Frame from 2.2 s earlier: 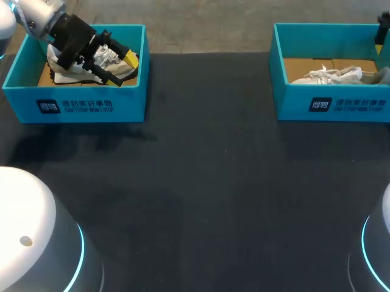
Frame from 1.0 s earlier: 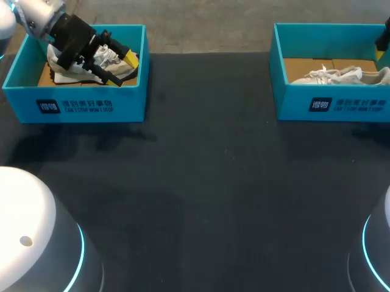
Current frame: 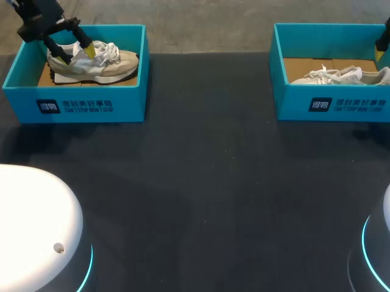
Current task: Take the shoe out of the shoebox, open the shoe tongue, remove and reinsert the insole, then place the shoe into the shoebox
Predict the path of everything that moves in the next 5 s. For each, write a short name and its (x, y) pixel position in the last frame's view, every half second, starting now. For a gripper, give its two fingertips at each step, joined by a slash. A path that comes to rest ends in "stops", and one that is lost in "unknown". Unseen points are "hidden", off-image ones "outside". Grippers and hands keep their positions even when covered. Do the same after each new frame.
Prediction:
robot's left gripper: (93, 57)/(72, 64) (85, 55)/(58, 56) (81, 58)/(53, 58) (71, 52)/(42, 48) (64, 43)/(36, 39) (57, 42)/(41, 40) (47, 44)/(39, 44) (53, 48)/(36, 47) (58, 50)/(39, 49) (60, 57)/(42, 56) (56, 60)/(46, 59)

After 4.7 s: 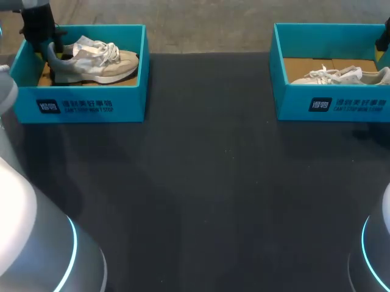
beige and white sneaker: (91, 63) (90, 58) (88, 53) (82, 36) (74, 15) (77, 12) (88, 21) (98, 30) (114, 47) (133, 67) (163, 96)
robot's left gripper: (59, 58)/(44, 58) (53, 60)/(47, 60) (51, 54)/(47, 54) (43, 36)/(39, 36) (31, 14)/(27, 13) (30, 8)/(26, 8) (32, 14)/(28, 14) (50, 29)/(46, 29) (60, 44)/(56, 44) (75, 67)/(70, 66) (103, 95)/(98, 94)

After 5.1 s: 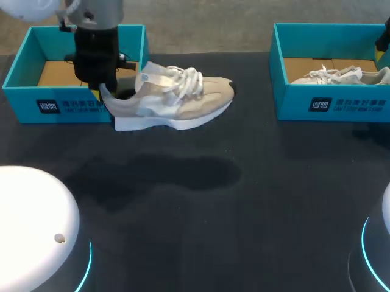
beige and white sneaker: (166, 99) (169, 103) (169, 105) (172, 109) (177, 116) (182, 126) (188, 152) (191, 180) (193, 189) (194, 193) (194, 193)
robot's left gripper: (106, 98)/(101, 98) (108, 103)/(103, 103) (107, 104)/(102, 104) (106, 108)/(101, 108) (112, 118)/(107, 118) (117, 129)/(112, 129) (124, 154)/(119, 154) (131, 177)/(126, 177) (136, 191)/(132, 191) (143, 192)/(134, 192) (159, 183)/(126, 186)

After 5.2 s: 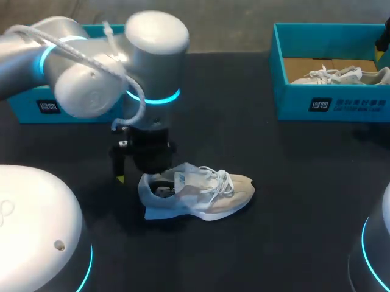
robot's left gripper: (158, 174)/(124, 180) (144, 157)/(110, 169) (143, 158)/(110, 174) (131, 150)/(105, 173) (117, 147)/(97, 173) (103, 149)/(88, 177) (96, 161)/(87, 190) (98, 172)/(91, 200) (99, 173)/(92, 201) (99, 175)/(92, 203) (117, 178)/(112, 206)

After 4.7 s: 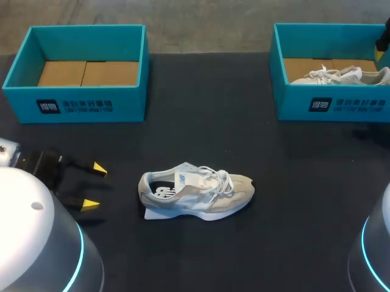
robot's left gripper: (104, 175)/(97, 203) (122, 179)/(119, 207) (138, 180)/(135, 207) (149, 181)/(146, 208) (156, 183)/(153, 210) stops
robot's right gripper: (378, 59)/outside (378, 59)/outside (378, 59)/outside (378, 59)/outside (378, 59)/outside (378, 59)/outside (378, 59)/outside (375, 59)/outside (330, 67)/(364, 71) (293, 91)/(328, 93) (265, 118)/(300, 120)

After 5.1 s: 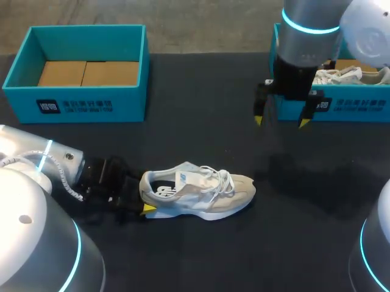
robot's right gripper: (261, 122)/(297, 124) (255, 124)/(290, 126) (250, 127)/(285, 130) (221, 144)/(258, 146) (195, 157)/(231, 157) (179, 169)/(214, 166) (170, 176)/(204, 171) (172, 180)/(204, 171) (175, 182)/(205, 172) (178, 187)/(208, 178) (186, 186)/(204, 180)

